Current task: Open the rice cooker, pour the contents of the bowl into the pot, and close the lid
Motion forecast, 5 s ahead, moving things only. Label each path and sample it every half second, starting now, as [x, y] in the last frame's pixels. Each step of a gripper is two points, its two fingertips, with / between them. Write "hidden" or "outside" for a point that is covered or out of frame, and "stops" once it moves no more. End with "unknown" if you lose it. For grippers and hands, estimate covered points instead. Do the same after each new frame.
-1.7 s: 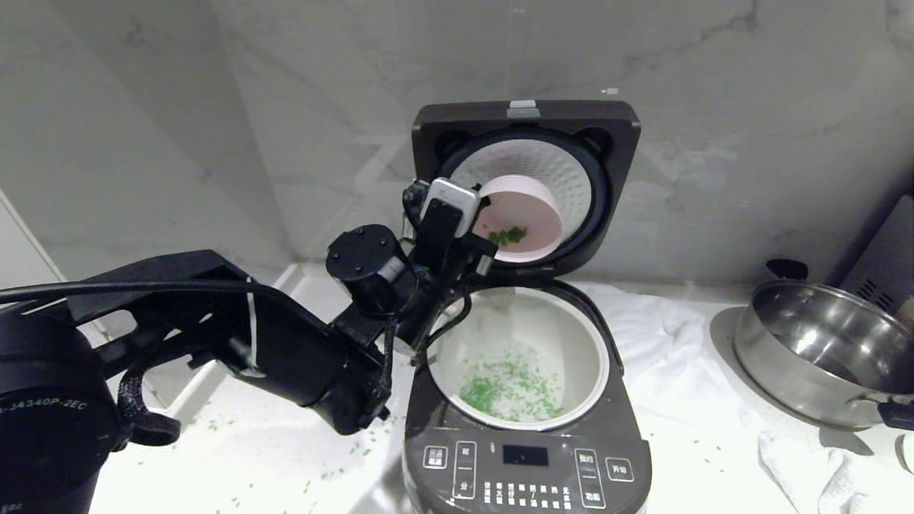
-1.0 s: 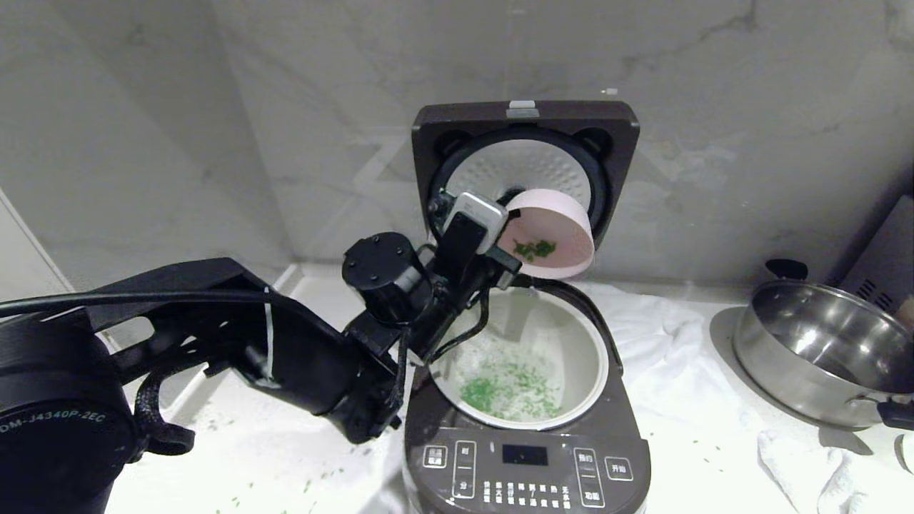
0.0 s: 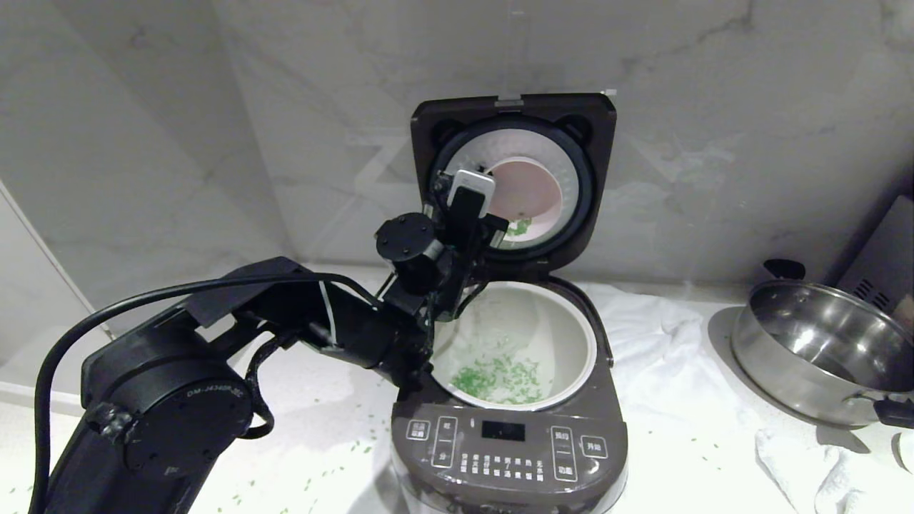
pink bowl: [520, 200] [513, 225] [507, 250] [500, 273] [496, 290] [484, 262] [492, 257] [504, 280] [496, 298] [498, 240] [483, 251]
green grains: [520, 226] [508, 250] [496, 274] [489, 308] [501, 383] stops
robot's left gripper: [470, 173]/[473, 174] [458, 164]/[461, 165] [465, 238]/[467, 240] [475, 220]/[478, 223] [480, 250]/[482, 252] [465, 240]/[467, 243] [463, 222]/[465, 224] [477, 246]/[479, 248] [476, 282]/[478, 284] [471, 203]/[473, 205] [456, 220]/[459, 222]

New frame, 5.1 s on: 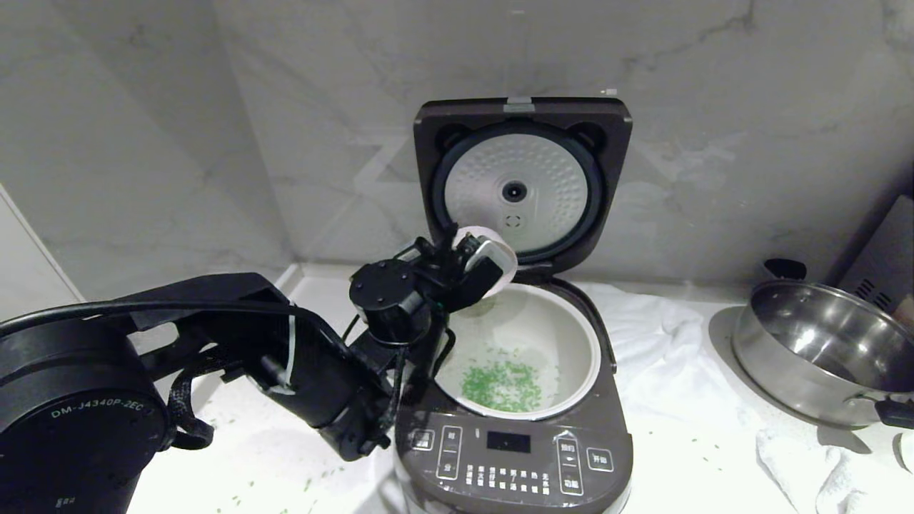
pink bowl: [477, 263] [470, 283] [469, 263] [472, 278] [467, 267] [418, 276] [369, 284] [320, 308] [270, 389] [224, 457] [195, 468]
robot's left gripper: [452, 228]/[454, 230] [440, 255]/[441, 257] [444, 215]/[446, 217] [449, 248]/[451, 250] [441, 232]/[443, 234] [407, 203]/[410, 205] [366, 259]/[369, 260] [276, 306]/[279, 306] [200, 414]/[204, 414] [190, 451]/[193, 451] [163, 464]/[166, 464]

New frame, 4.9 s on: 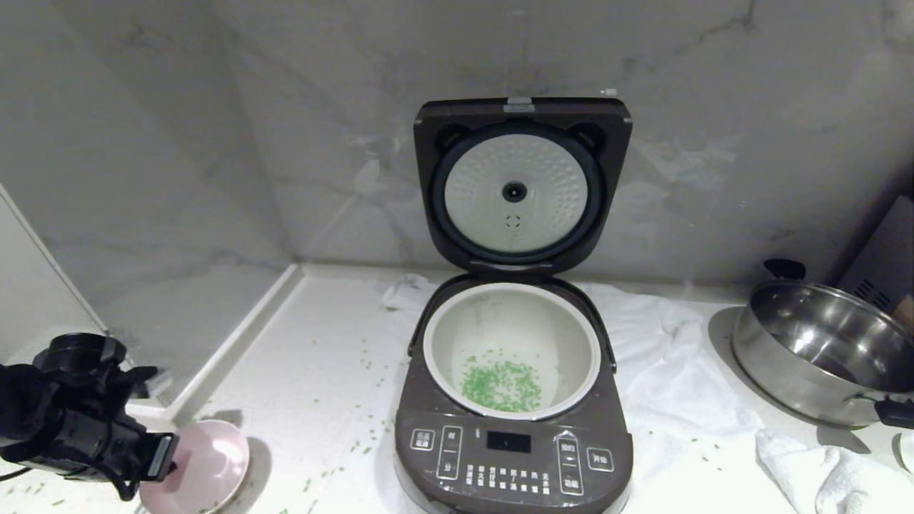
robot's left gripper: [166, 465]/[169, 465] [153, 459]/[170, 458] [131, 432]/[183, 430] [151, 391]/[215, 392] [228, 373]/[270, 375] [253, 340]/[256, 340] [173, 287]/[176, 287] outside outside outside outside

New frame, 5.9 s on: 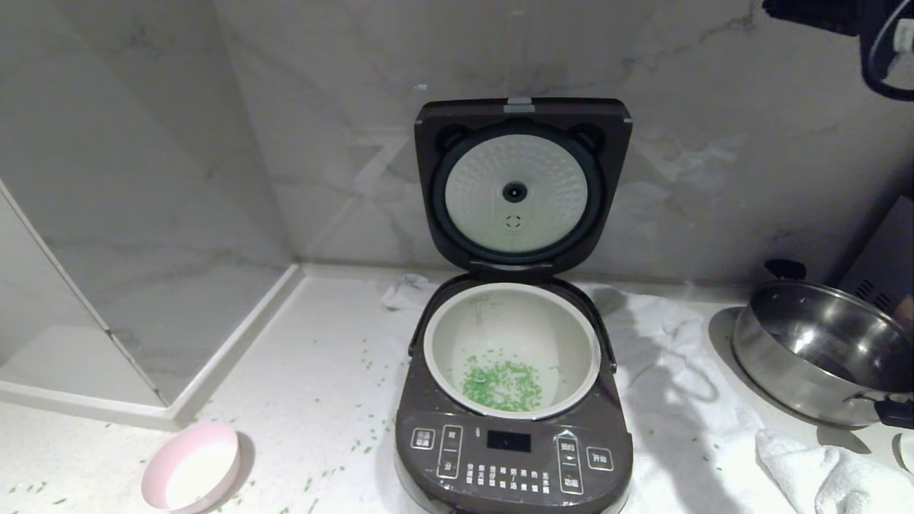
rice cooker lid: [521, 186] [521, 186] [521, 186] [521, 186] [521, 187] [520, 194] [520, 230] [517, 294] [515, 325] [514, 337] [514, 342]
robot's left gripper: outside outside outside outside outside outside outside outside outside [344, 236]/[347, 236] [430, 350]/[433, 351]
robot's right gripper: [770, 8]/[771, 9] [696, 61]/[696, 62] [658, 88]/[658, 89] [617, 107]/[617, 109] [611, 127]/[611, 128] [601, 144]/[601, 146] [580, 208]/[580, 209] [572, 271]/[572, 272] [569, 313]/[569, 314] [571, 331]/[571, 332] [568, 341]/[569, 341]

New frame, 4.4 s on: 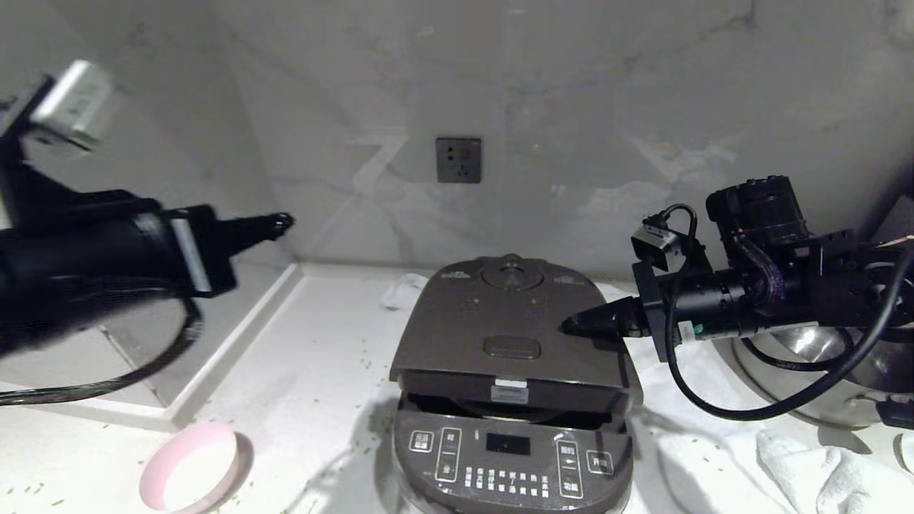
robot's left gripper: [282, 219]/[284, 218] [428, 329]/[431, 330] [438, 399]/[440, 400] [445, 411]/[447, 412] [422, 339]/[425, 340] [397, 347]/[400, 347] [220, 341]/[223, 341] outside outside outside outside
robot's right gripper: [571, 328]/[571, 329] [570, 338]/[570, 339] [567, 349]/[568, 350] [565, 359]/[565, 359] [574, 338]/[575, 339] [586, 322]/[586, 322] [616, 298]/[616, 298] [616, 312]/[617, 313] [609, 325]/[609, 326] [604, 362]/[605, 362] [582, 402]/[583, 402]

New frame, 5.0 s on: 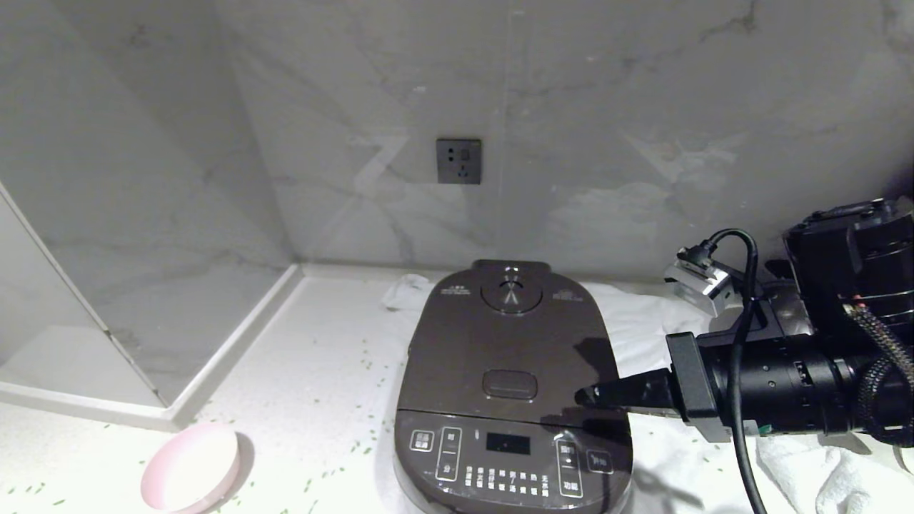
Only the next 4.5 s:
robot's right gripper: [582, 402]/[583, 402] [589, 436]/[590, 437] [594, 465]/[595, 466] [598, 456]/[599, 456] [593, 461]/[594, 461] [612, 409]/[613, 409] [741, 348]/[741, 349] outside outside outside

